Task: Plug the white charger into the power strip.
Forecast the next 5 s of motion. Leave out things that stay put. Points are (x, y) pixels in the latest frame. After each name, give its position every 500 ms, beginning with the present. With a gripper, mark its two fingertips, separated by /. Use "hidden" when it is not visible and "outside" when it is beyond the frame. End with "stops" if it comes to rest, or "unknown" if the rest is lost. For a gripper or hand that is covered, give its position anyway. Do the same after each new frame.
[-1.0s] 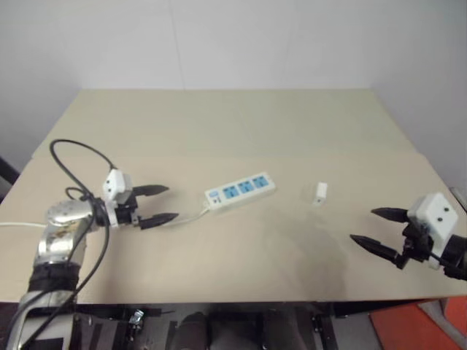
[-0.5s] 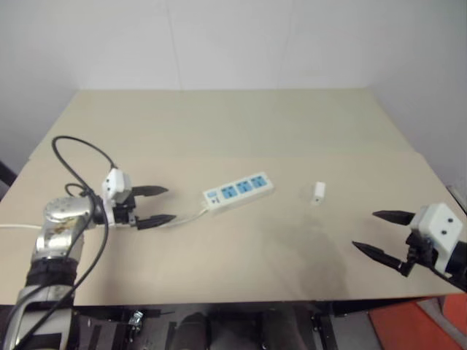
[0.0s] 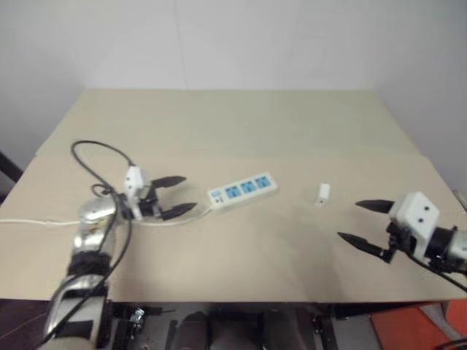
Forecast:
white power strip with blue sockets: (240, 192) (240, 192) (242, 192) (244, 197) (246, 201) (247, 203) (245, 200) (243, 198) (244, 199) (248, 205) (261, 226)
white charger: (320, 193) (320, 193) (320, 193) (320, 193) (320, 193) (320, 193) (319, 193) (318, 192) (316, 192) hidden (297, 159)
left gripper: (187, 179)/(198, 203) (211, 182)/(218, 206) (221, 187)/(229, 211) (221, 190)/(230, 213) (221, 195)/(230, 217) (222, 196)/(231, 219) (220, 193)/(229, 216) (219, 191)/(228, 214) (219, 192)/(228, 215) (223, 197)/(230, 221) (236, 211)/(238, 238)
right gripper: (355, 203)/(337, 233) (333, 196)/(314, 224) (328, 198)/(308, 227) (327, 194)/(308, 224) (317, 188)/(315, 218) (300, 198)/(322, 214) (303, 201)/(325, 207) (304, 197)/(324, 202) (306, 196)/(322, 200) (305, 187)/(316, 191) (292, 151)/(288, 164)

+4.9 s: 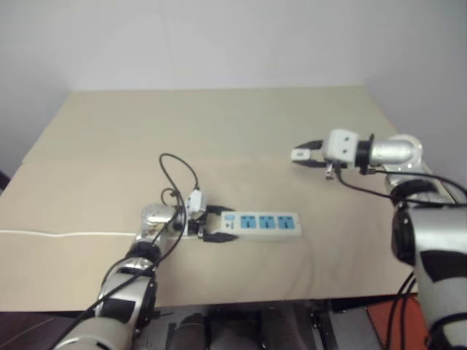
white charger: (301, 155) (284, 174) (267, 190) (250, 207) (245, 209) (246, 210) (246, 213) stops
left gripper: (236, 211)/(239, 237) (235, 211)/(237, 240) (234, 212)/(236, 240) (233, 213)/(234, 241) (233, 213)/(234, 241) (233, 213)/(233, 241) (232, 213)/(233, 241) (231, 213)/(232, 241) (232, 214)/(233, 241) (232, 211)/(229, 240) (207, 213)/(205, 243)
right gripper: (294, 148)/(292, 161) (282, 161)/(274, 174) (263, 179)/(257, 192) (244, 196)/(240, 210) (240, 197)/(236, 211) (241, 199)/(237, 212) (241, 201)/(237, 215) (240, 204)/(236, 218) (242, 206)/(237, 230) (244, 206)/(241, 237) (292, 208)/(289, 241)

